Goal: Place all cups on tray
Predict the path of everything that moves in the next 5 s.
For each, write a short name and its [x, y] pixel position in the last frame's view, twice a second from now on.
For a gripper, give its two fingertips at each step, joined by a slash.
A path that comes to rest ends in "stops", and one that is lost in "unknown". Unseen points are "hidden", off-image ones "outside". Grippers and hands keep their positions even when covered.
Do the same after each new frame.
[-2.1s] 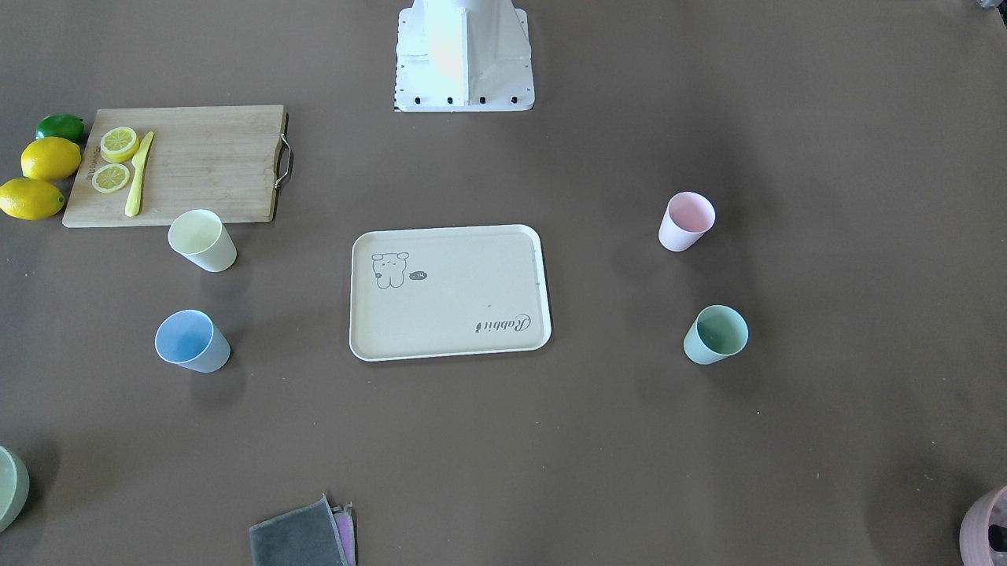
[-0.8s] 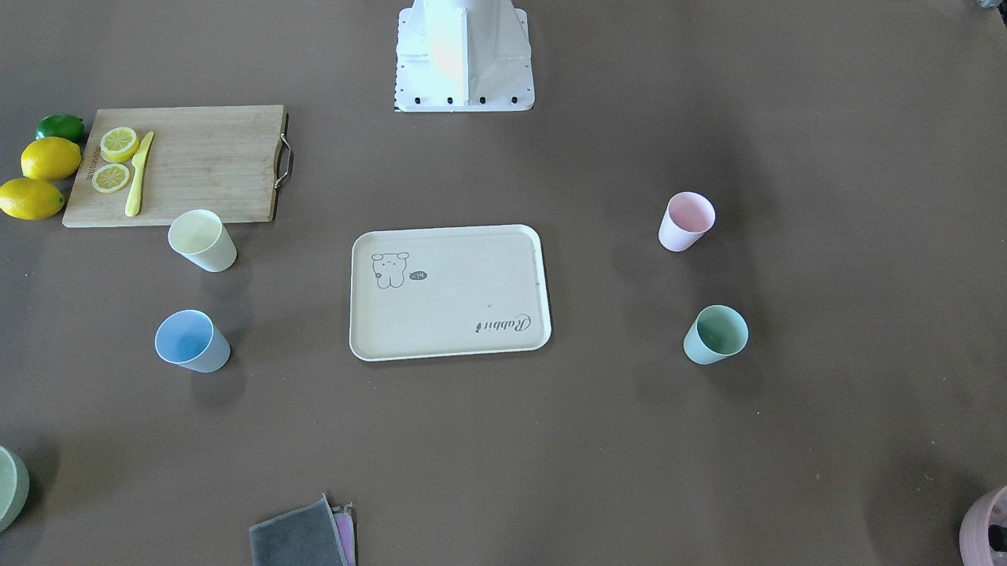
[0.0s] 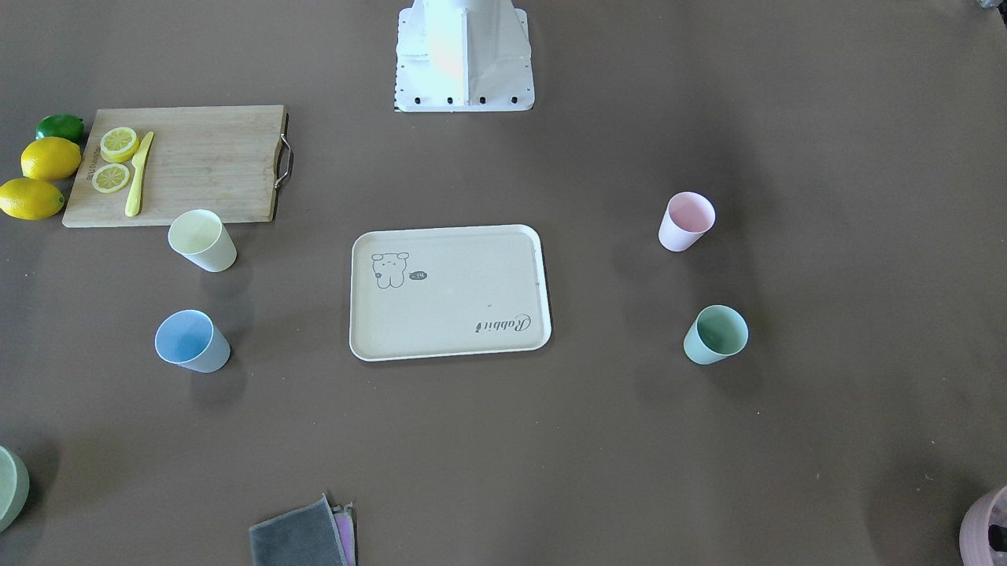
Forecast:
robot's left gripper: outside outside outside outside outside outside/[974, 261] [958, 306]/[898, 292] [910, 306]/[853, 297] [894, 303]/[838, 294] [855, 292]/[800, 281] [779, 251]/[728, 239]
robot's right gripper: outside outside outside outside outside outside [60, 276]/[1, 279] [175, 255]/[118, 264] [209, 236]/[156, 247] [200, 232]/[148, 240] [199, 232]/[147, 241]

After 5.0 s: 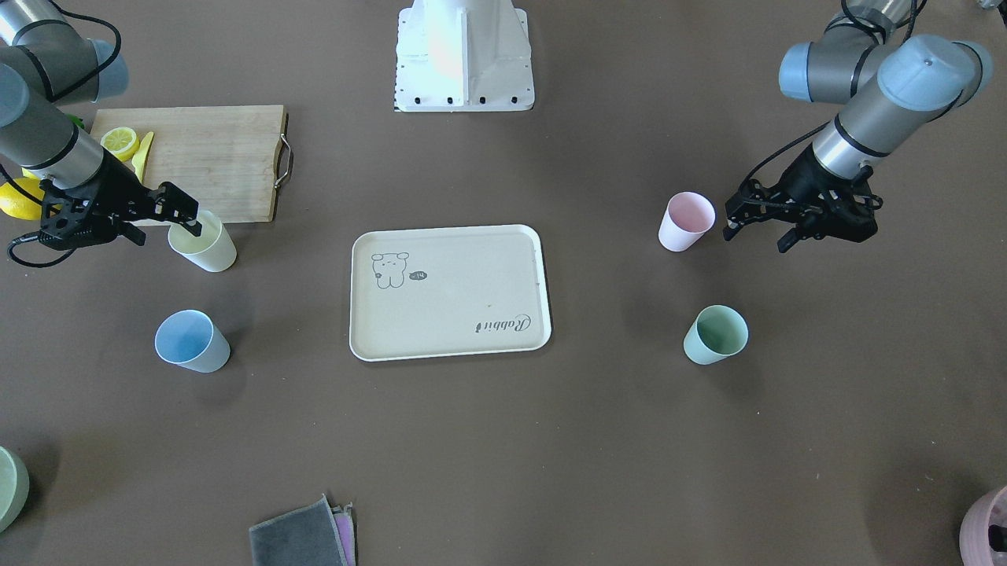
cream cup: [203, 241] [213, 239] [224, 237] [234, 236] [262, 236] [304, 235] [348, 235] [372, 239] [382, 246] stops
pink cup: [686, 222] [686, 222] [686, 222] [686, 222] [686, 222] [662, 222] [633, 222] [588, 217] [534, 210] [500, 208] [500, 215]
robot's left gripper: [779, 251]/[728, 239] [764, 235]/[715, 223] [764, 233]/[716, 222] [758, 231]/[710, 219] [730, 227]/[686, 217] [708, 227]/[698, 225] [667, 224]/[666, 223] [613, 226]/[612, 225] [550, 215]/[549, 215] [515, 210]/[514, 210] [519, 221]/[517, 221]
robot's right gripper: [199, 232]/[147, 241] [203, 234]/[164, 241] [204, 238]/[201, 239] [213, 240]/[211, 240] [244, 240]/[242, 240] [286, 234]/[284, 234] [328, 233]/[326, 234] [373, 249]/[371, 249] [376, 262]/[352, 263] [325, 277]/[266, 277] [202, 311]/[135, 316]

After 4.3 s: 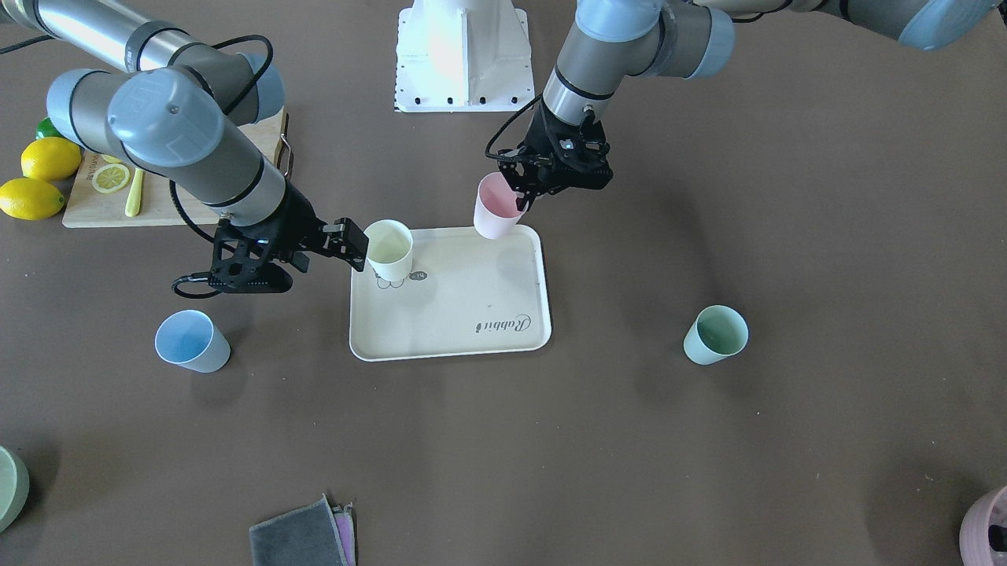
pink cup: [500, 206] [500, 212] [500, 219] [500, 222] [500, 223] [499, 223] [500, 232] [502, 244] stops
blue cup: [192, 341] [192, 341] [192, 341] [192, 341] [192, 341] [192, 341] [192, 341] [193, 341] [207, 341] [220, 340] [257, 334]
robot's left gripper: [523, 209]/[521, 209] [516, 217]/[515, 217] [520, 224]/[519, 224] [523, 224]/[522, 224] [522, 223]/[521, 223] [519, 224]/[517, 224] [525, 235]/[524, 234] [524, 245]/[523, 245] [535, 245]/[510, 244] [558, 247]/[503, 243] [640, 293]/[579, 284]
robot's right gripper: [358, 267]/[309, 268] [243, 300]/[179, 303] [167, 317]/[100, 324] [178, 327]/[115, 334] [185, 327]/[122, 333] [190, 325]/[127, 331] [193, 324]/[131, 330] [195, 323]/[133, 330] [194, 328]/[148, 333] [189, 340]/[186, 340] [237, 340]/[235, 340]

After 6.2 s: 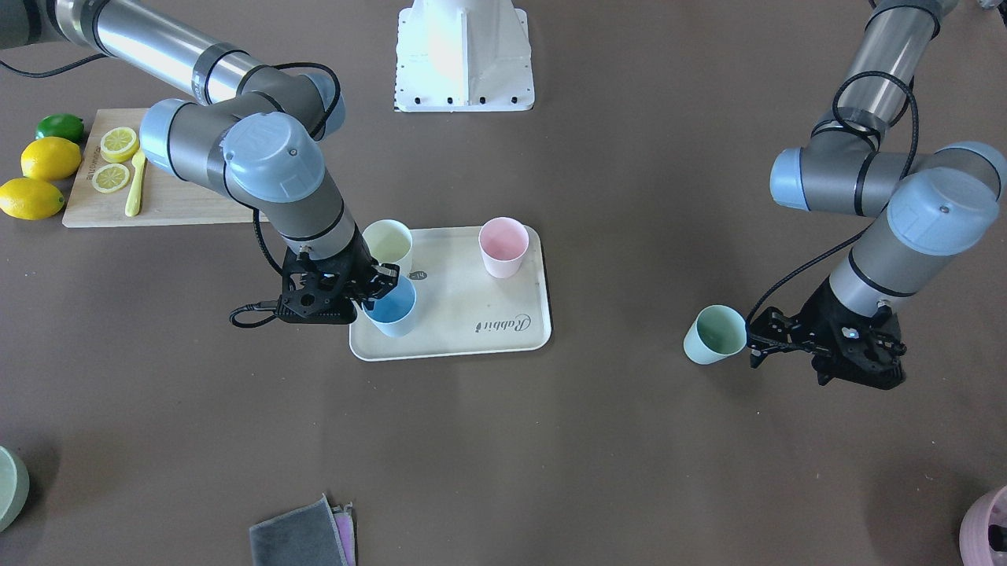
green cup: [716, 335] [716, 335] [715, 335] [705, 339] [695, 343] [656, 338] [541, 311] [516, 304] stops
robot's left gripper: [817, 380]/[754, 363] [803, 361]/[744, 344] [782, 350]/[726, 334] [755, 345]/[720, 335] [738, 348]/[736, 347] [680, 348]/[678, 348] [560, 315]/[558, 315] [526, 302]/[524, 302] [553, 309]/[528, 307] [713, 320]/[649, 308] [913, 333]/[842, 319]
robot's right gripper: [370, 306]/[368, 306] [372, 313]/[370, 313] [376, 316]/[361, 316] [373, 319]/[314, 315] [312, 318]/[250, 313] [214, 309]/[150, 308] [125, 308]/[58, 311] [61, 294]/outside outside outside outside

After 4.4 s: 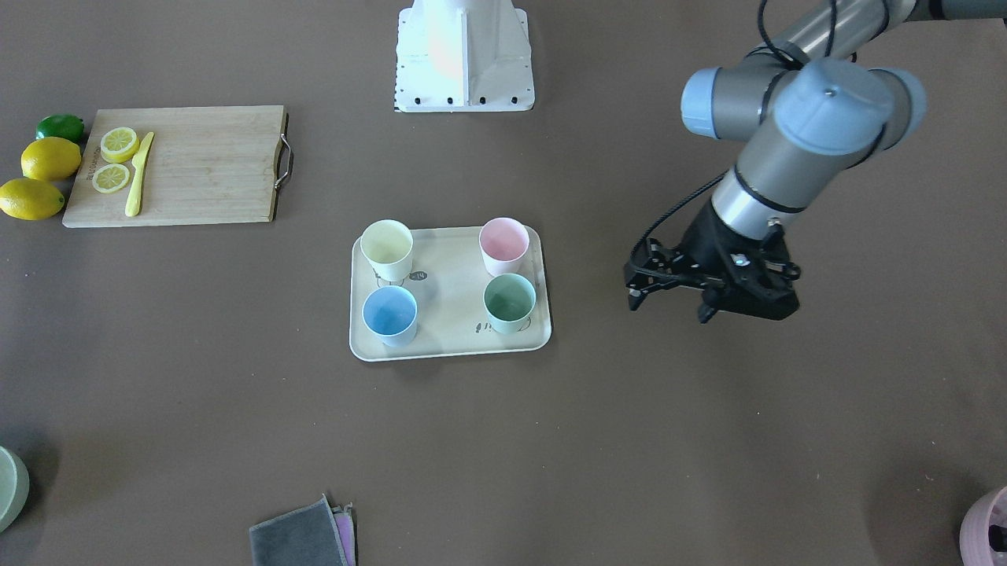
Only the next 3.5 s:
robot's left gripper: [693, 318]/[630, 307] [894, 334]/[823, 320] outside/[947, 302] outside outside outside outside outside

